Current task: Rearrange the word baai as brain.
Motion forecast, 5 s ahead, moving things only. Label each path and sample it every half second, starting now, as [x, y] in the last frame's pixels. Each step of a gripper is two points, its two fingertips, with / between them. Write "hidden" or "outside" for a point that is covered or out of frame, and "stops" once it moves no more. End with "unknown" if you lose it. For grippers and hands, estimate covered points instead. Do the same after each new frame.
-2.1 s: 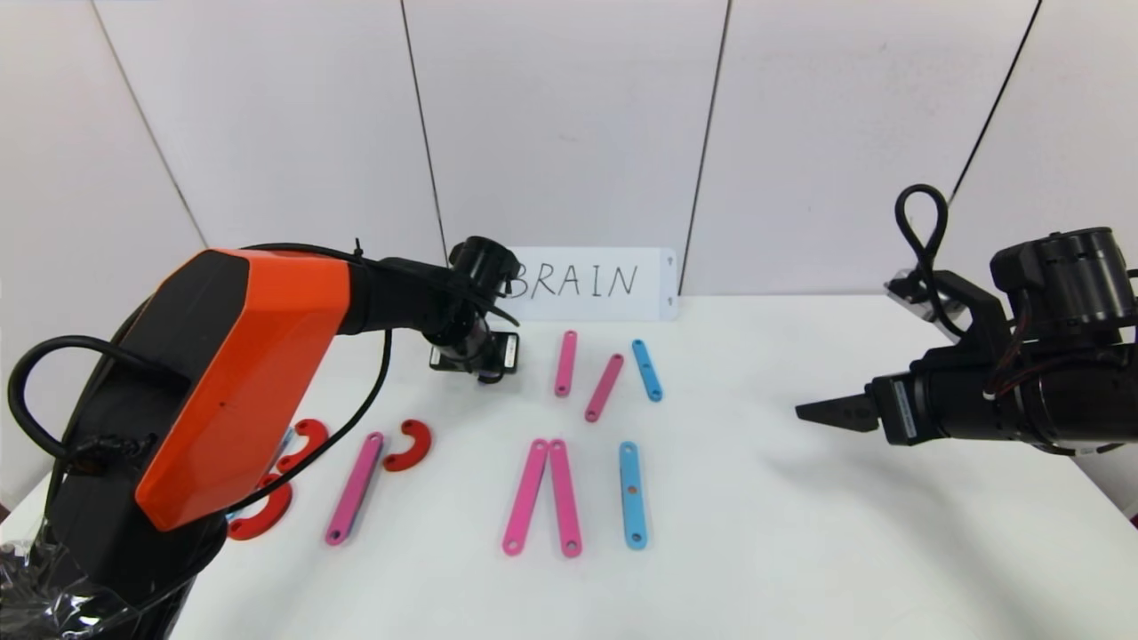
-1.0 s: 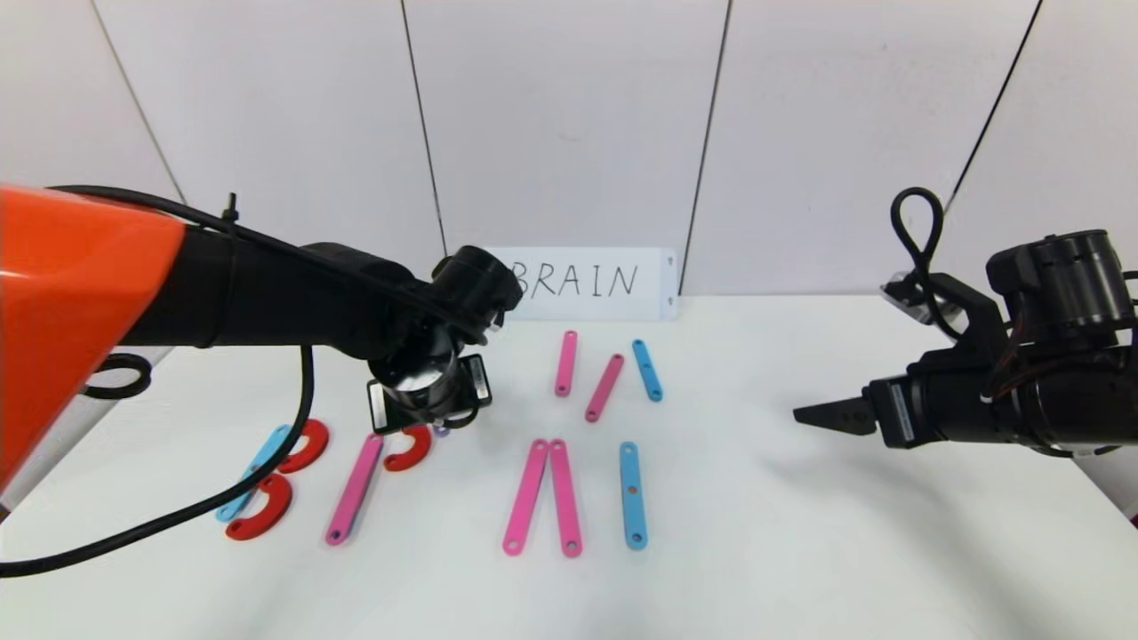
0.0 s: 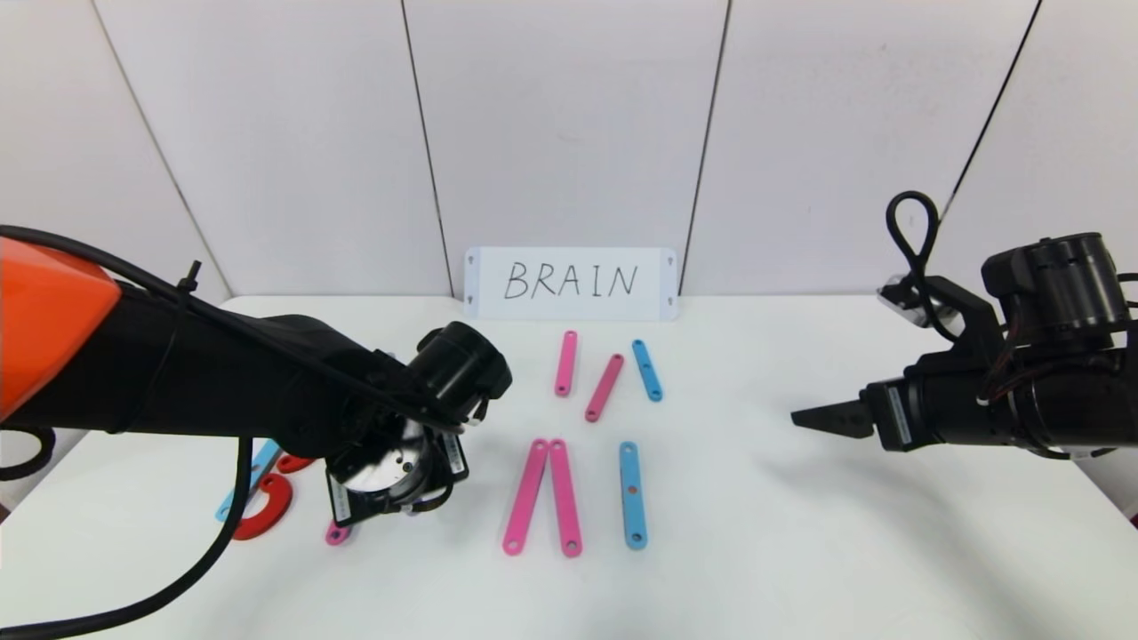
short purple strip: [404, 482] [397, 492] [391, 498] [393, 502] stops
robot's left gripper: [401, 482]/[414, 477] [391, 491]/[404, 486] [385, 498]/[398, 492] [385, 512]/[398, 507] [388, 514]/[401, 508] [386, 511]/[398, 505] [375, 513]/[409, 498] [357, 519]/[444, 480] [358, 505]/[451, 468] [320, 409]/[412, 388] [276, 341]/[351, 344]
robot's right gripper: [805, 414]/[872, 400] [800, 418]/[866, 403] [790, 431]/[854, 415] [784, 436]/[847, 421] [783, 438]/[846, 423] [782, 439]/[846, 424] [781, 442]/[844, 427] [778, 447]/[841, 430] [778, 446]/[840, 429] [779, 430]/[841, 413] [776, 421]/[838, 405]

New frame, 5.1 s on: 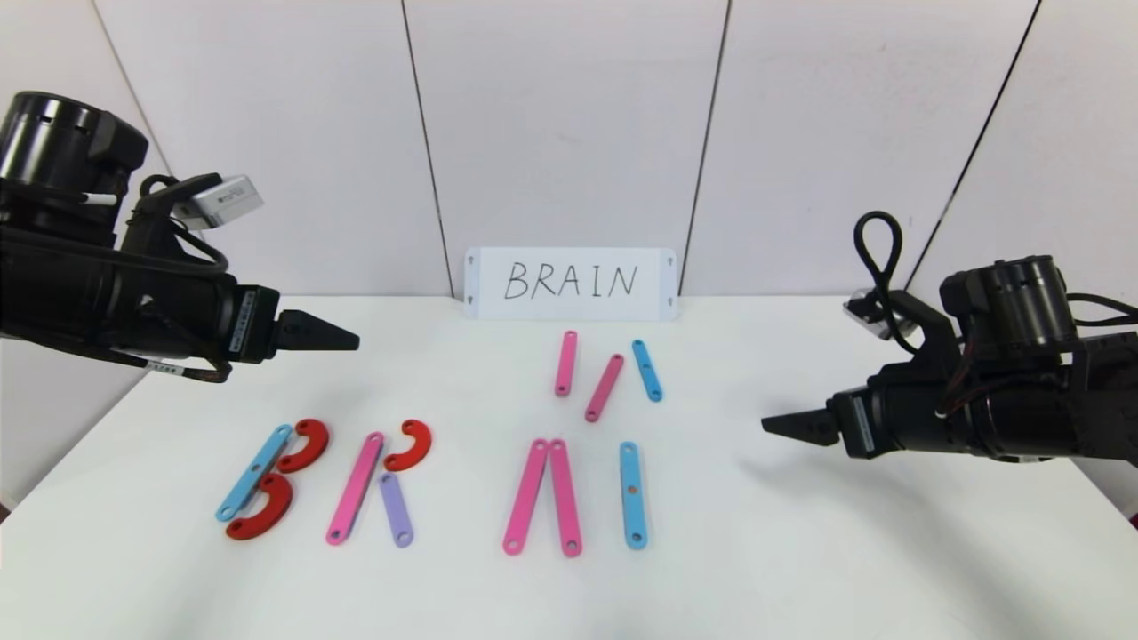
light pink strip: [565, 363] [565, 363] [565, 363] [565, 363] [565, 363] [565, 363] [565, 363] [567, 362] [576, 349] [609, 322] [676, 366]
robot's left gripper: [272, 337]/[346, 341] [252, 310]/[324, 315] [253, 312]/[325, 316] [256, 312]/[327, 316] [261, 313]/[331, 317] stops
robot's right gripper: [775, 420]/[837, 404] [738, 358]/[810, 345] [640, 325]/[710, 313] [570, 334]/[636, 320] [550, 348]/[611, 333] [547, 362]/[605, 347] [552, 364]/[597, 352] [570, 360]/[579, 358] [571, 346]/[580, 344] [605, 309]/[615, 307] [671, 361]/[684, 360]

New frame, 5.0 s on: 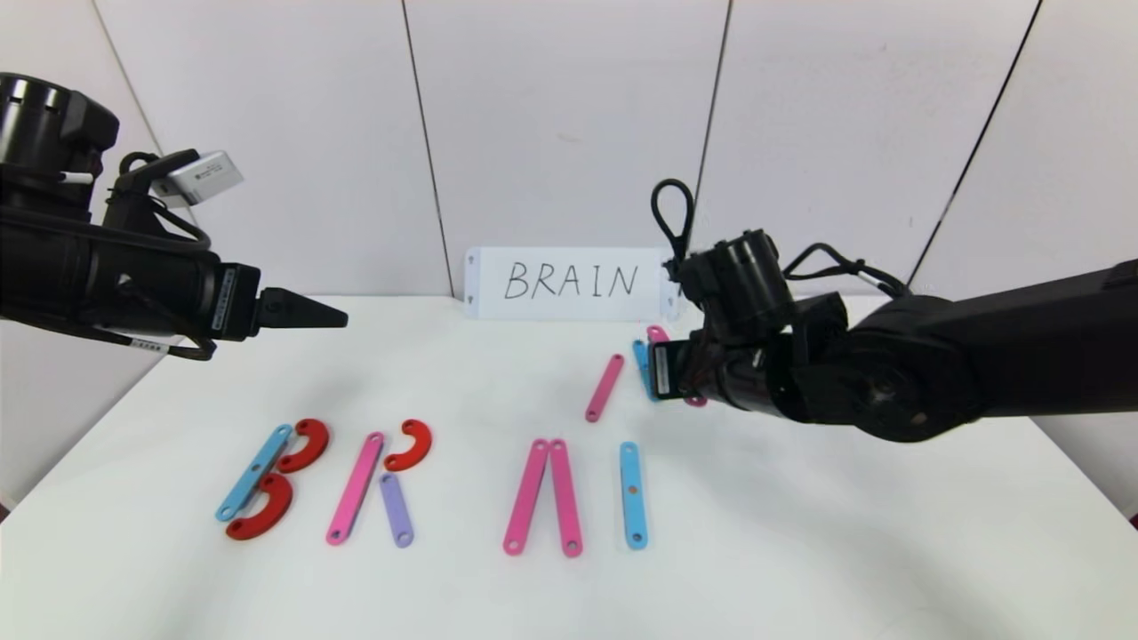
light pink strip: [676, 366] [701, 435] [706, 464] [705, 475] stops
robot's right gripper: [671, 361]/[684, 360] [698, 436]/[711, 436] [701, 456]/[714, 457] [700, 465]/[713, 465] [680, 468]/[731, 469] [660, 442]/[744, 443] [646, 398]/[722, 387] [636, 376]/[702, 363] [634, 383]/[694, 371] [652, 379]/[671, 375] [654, 380]/[663, 378]

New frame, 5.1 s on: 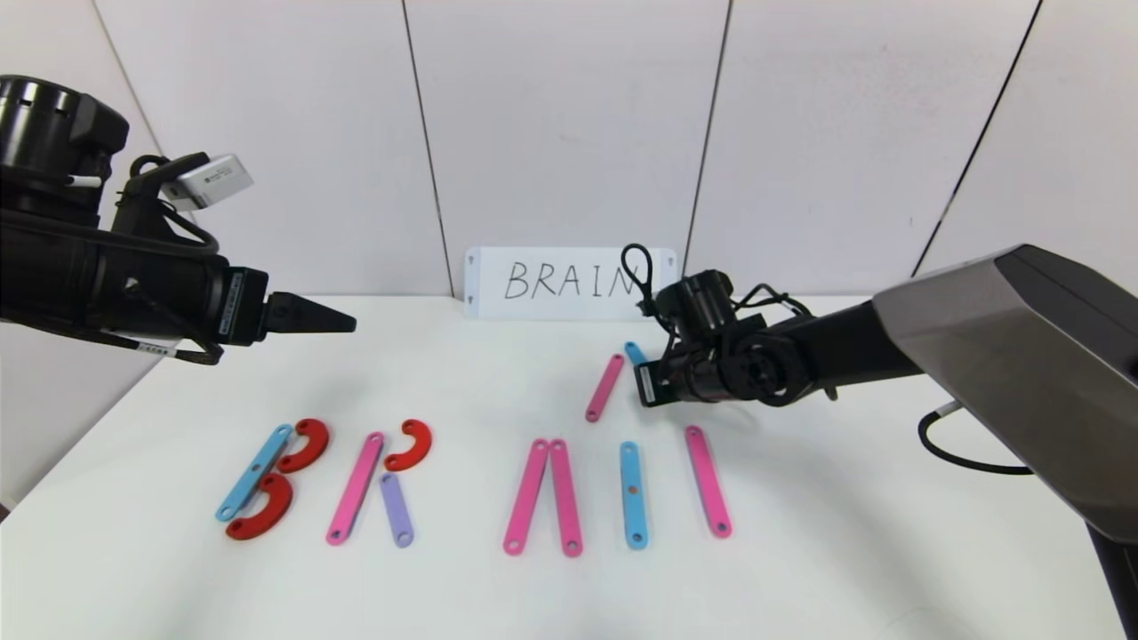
blue strip: [645, 370] [662, 357] [701, 384] [727, 419] [754, 453] [752, 467] stops
robot's right gripper: [655, 380]/[663, 379] [668, 365]/[677, 363] [718, 397]/[728, 394] [769, 436]/[776, 432] [774, 465]/[782, 460] [770, 478]/[778, 474] [770, 481]/[778, 476] [768, 483]/[781, 475] [751, 491]/[802, 463] [720, 441]/[782, 416] [638, 396]/[707, 381]

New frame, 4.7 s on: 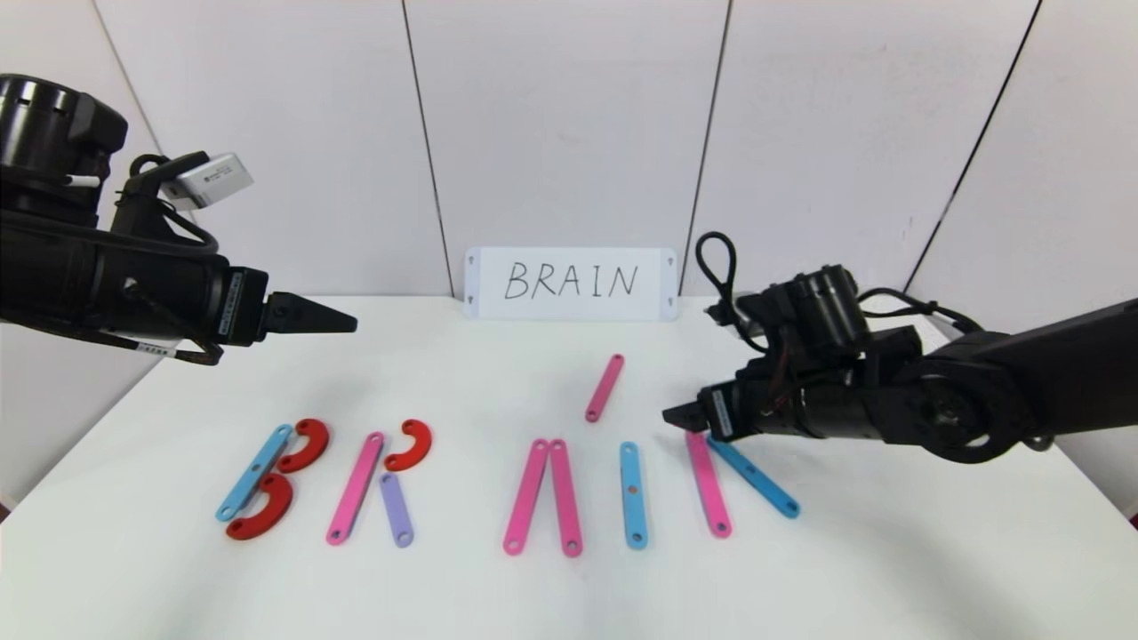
dark pink strip: [605, 388] [605, 388] [605, 388] [605, 388] [605, 388] [606, 384] [612, 374] [618, 364] [658, 375] [727, 405] [788, 434]
robot's right gripper: [676, 412]/[744, 394] [613, 387]/[681, 374] [588, 390]/[653, 378] [580, 396]/[644, 382] [579, 399]/[642, 385] [593, 397]/[627, 390] [606, 394]/[615, 392] [612, 382]/[621, 381] [674, 356]/[684, 355] [756, 408]/[767, 408] [794, 438]/[806, 439]

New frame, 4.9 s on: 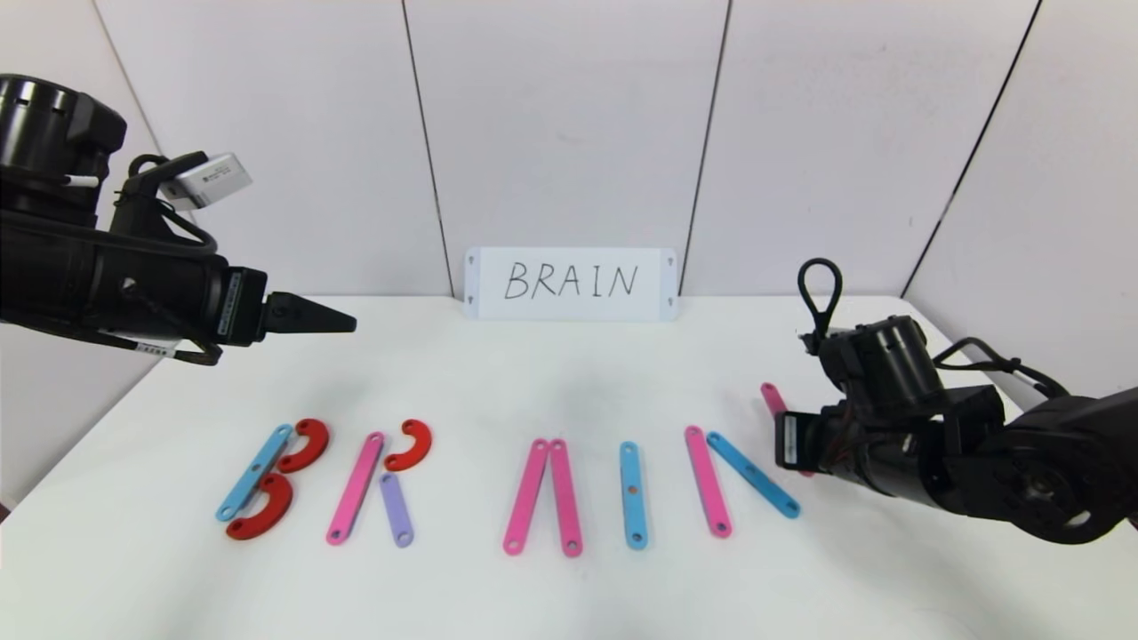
dark pink strip: [788, 430] [789, 455] [793, 462] stops
robot's left gripper: [277, 318]/[345, 323] [277, 317]/[344, 322] [277, 317]/[344, 323] [278, 317]/[345, 323] [279, 318]/[346, 324] [281, 320]/[348, 327] [250, 346]/[321, 357] [104, 444]/[191, 489] outside/[2, 619] outside outside
robot's right gripper: [792, 432]/[804, 433] [795, 460]/[806, 461] [797, 464]/[809, 465] [793, 466]/[820, 468] [771, 447]/[851, 455] [761, 404]/[843, 406] [813, 381]/[901, 380] [982, 438]/[1080, 422] outside outside outside

